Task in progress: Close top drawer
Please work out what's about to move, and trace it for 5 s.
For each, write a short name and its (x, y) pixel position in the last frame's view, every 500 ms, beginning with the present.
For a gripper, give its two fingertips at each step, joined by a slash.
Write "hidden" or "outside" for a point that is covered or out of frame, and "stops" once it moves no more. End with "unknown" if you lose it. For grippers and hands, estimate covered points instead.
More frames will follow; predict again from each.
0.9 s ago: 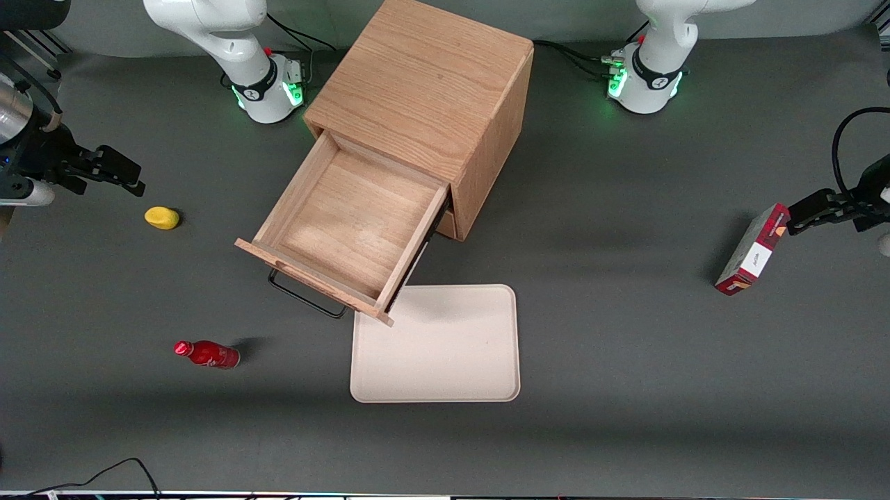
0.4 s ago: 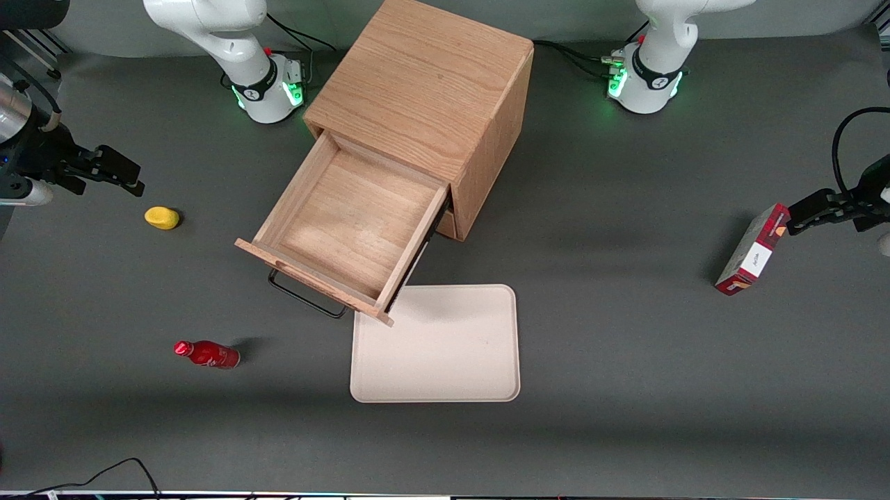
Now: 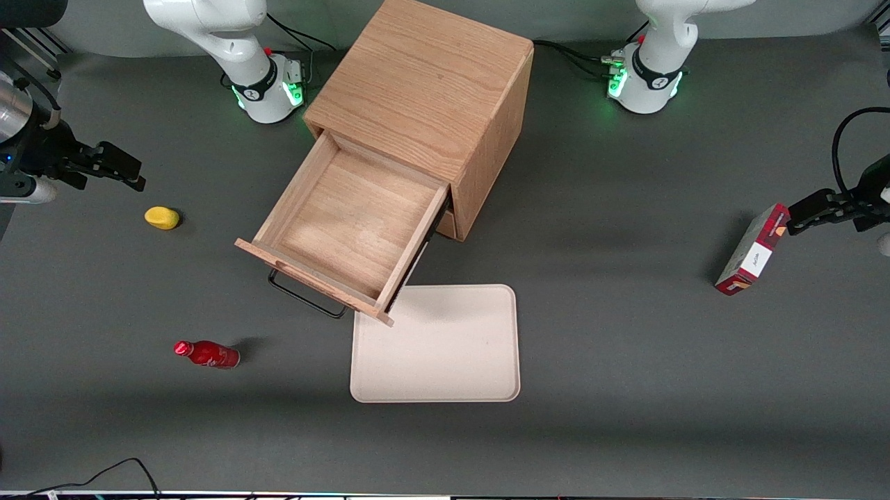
gripper: (88, 186)/(142, 187) (86, 188)/(140, 187) (107, 198)/(166, 189) (152, 223)/(211, 208) (163, 240)/(212, 201) (174, 259)/(205, 207) (182, 264)/(210, 213) (216, 297)/(239, 251) (254, 316)/(277, 276) (271, 325)/(296, 287) (285, 328)/(310, 292)

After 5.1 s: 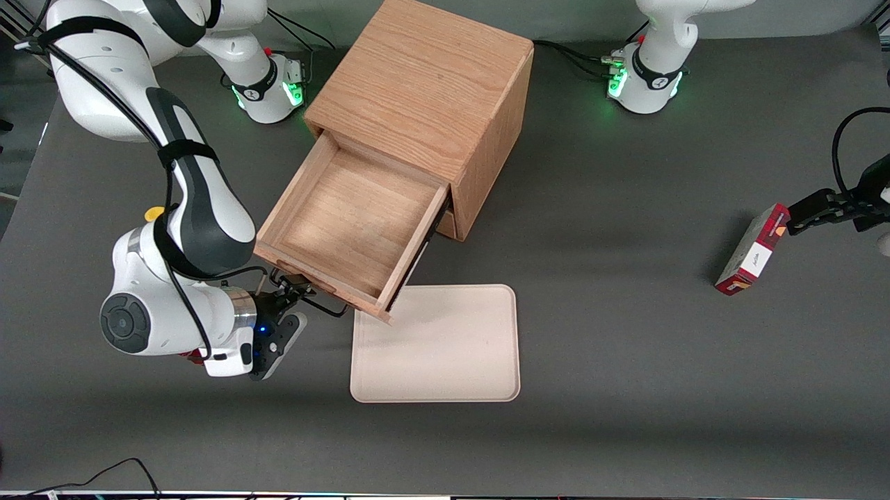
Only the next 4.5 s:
wooden top drawer: (352, 226) (356, 219) (367, 200) (378, 180) (389, 160) (399, 143) (408, 127) (412, 119) stops
gripper: (287, 329)/(312, 293) (291, 318)/(318, 284) (310, 291)/(337, 257) (320, 270)/(346, 237) (323, 244)/(349, 210) (332, 231)/(358, 198) (349, 207)/(377, 176) (352, 203)/(380, 173) (328, 208)/(361, 172) (199, 101)/(261, 90)

